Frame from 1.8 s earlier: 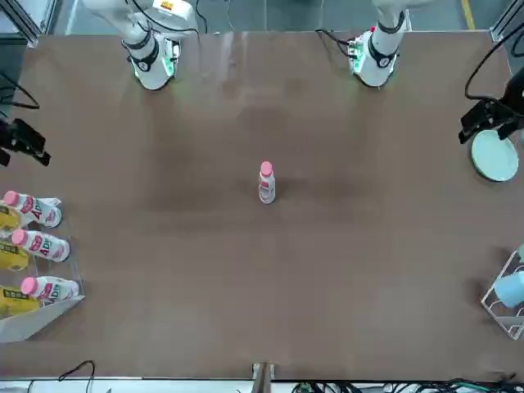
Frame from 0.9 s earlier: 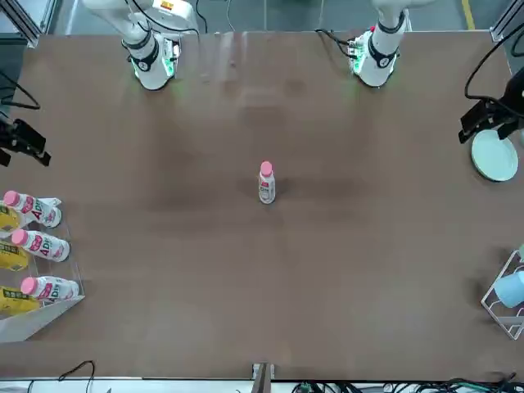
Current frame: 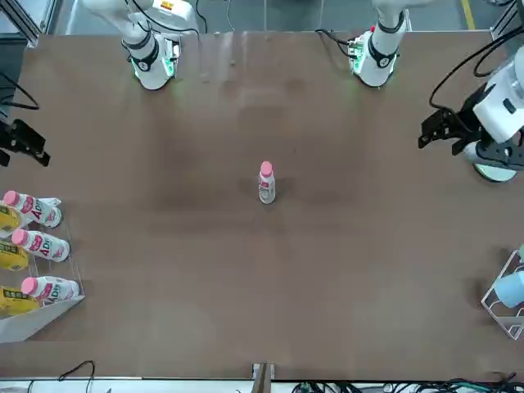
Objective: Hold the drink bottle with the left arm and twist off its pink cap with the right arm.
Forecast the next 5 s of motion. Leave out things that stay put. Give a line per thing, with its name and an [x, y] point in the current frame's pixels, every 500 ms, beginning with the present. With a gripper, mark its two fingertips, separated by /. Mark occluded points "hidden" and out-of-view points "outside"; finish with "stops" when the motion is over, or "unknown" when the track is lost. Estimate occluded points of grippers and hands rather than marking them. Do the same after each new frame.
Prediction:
right gripper: [420, 146]/[454, 153] [397, 154]/[428, 168] [373, 163]/[401, 184] [350, 171]/[374, 199] [346, 179]/[369, 210] [328, 191]/[351, 223] [311, 190]/[331, 223] [308, 185]/[325, 219] [304, 180]/[319, 214] [295, 173]/[310, 205] [287, 162]/[301, 191]

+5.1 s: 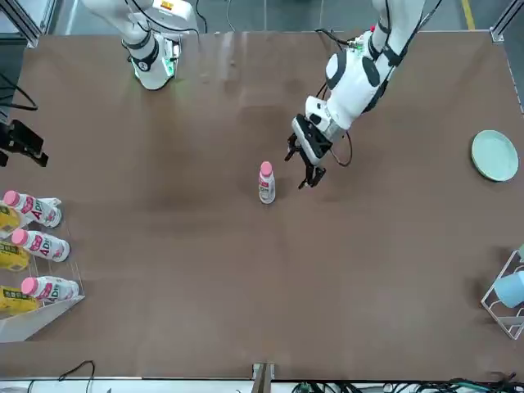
left gripper: [45, 165]/[5, 165] [45, 165]/[5, 165] [33, 165]/[0, 165] [29, 156]/[0, 156] [35, 155]/[11, 155] [103, 148]/[64, 152] [150, 149]/[114, 157] [198, 151]/[165, 161] [233, 154]/[202, 165] [250, 158]/[221, 168] [267, 162]/[240, 171]
right gripper: [286, 160]/[300, 188] [292, 163]/[305, 191] [289, 165]/[303, 192] [286, 164]/[298, 191] [284, 166]/[296, 193] [282, 165]/[294, 192] [279, 165]/[290, 192] [277, 165]/[286, 192] [274, 166]/[283, 193] [273, 167]/[281, 195] [271, 169]/[279, 197]

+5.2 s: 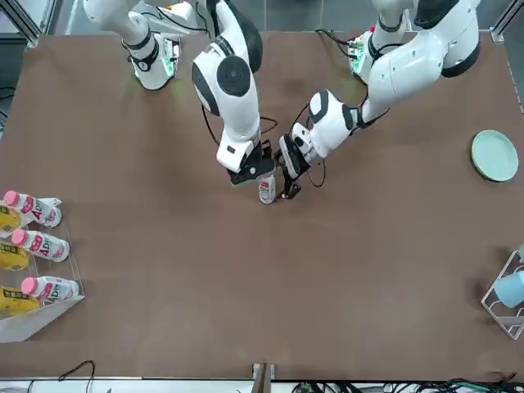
left gripper: [273, 164]/[247, 172] [278, 165]/[251, 173] [279, 166]/[253, 174] [279, 166]/[253, 174] [278, 167]/[253, 174] [276, 168]/[255, 174] [273, 170]/[259, 174] stops
right gripper: [270, 170]/[278, 197] [268, 172]/[276, 200] [266, 174]/[274, 201] [265, 177]/[272, 201] [263, 179]/[270, 201] stops

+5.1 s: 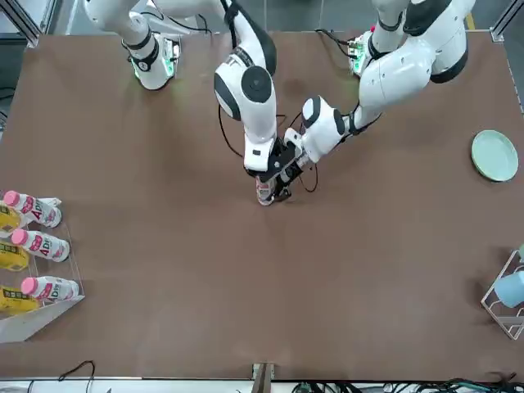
left gripper: [269, 167]/[261, 176] [268, 167]/[262, 177] [267, 166]/[263, 178] [267, 166]/[262, 178] [266, 165]/[262, 178] [267, 163]/[261, 180] [271, 161]/[257, 183] [274, 163]/[253, 182] [274, 164]/[252, 180] stops

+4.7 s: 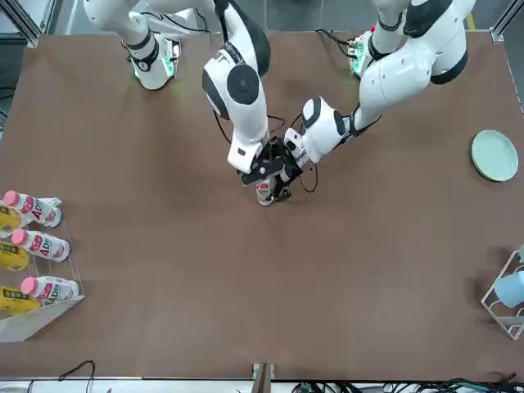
left gripper: [275, 164]/[251, 176] [277, 165]/[253, 177] [276, 168]/[255, 177] [274, 168]/[257, 176] [273, 169]/[258, 175] [271, 170]/[260, 174] stops

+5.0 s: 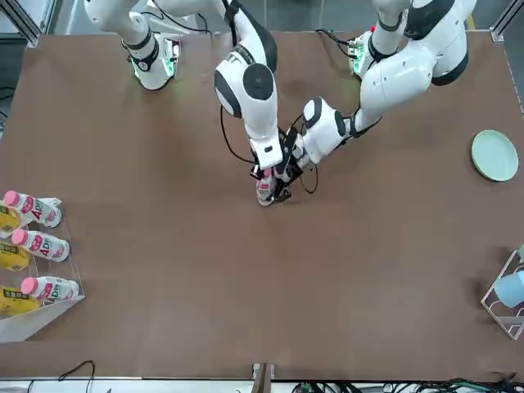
white drink bottle: [265, 188] [265, 188] [265, 188] [265, 188] [265, 188] [267, 190] [267, 192] [269, 201] stops
pink bottle cap: [265, 172] [266, 170] hidden hidden hidden hidden hidden hidden [224, 202] stops
left gripper: [266, 165]/[262, 178] [267, 165]/[262, 177] [254, 175]/[249, 187] [241, 186]/[236, 197] [228, 196]/[223, 207] [228, 196]/[222, 207] [228, 197]/[222, 208] [231, 192]/[218, 212] [215, 180]/[201, 201] [187, 171]/[165, 188] [163, 165]/[131, 177]
right gripper: [263, 182]/[269, 200] [263, 182]/[269, 200] [263, 182]/[269, 201] [263, 182]/[269, 201] [263, 183]/[269, 202] [265, 183]/[273, 208] [266, 185]/[274, 213] [271, 192]/[281, 219] [272, 192]/[282, 219] [273, 190]/[283, 218] [275, 188]/[286, 215]

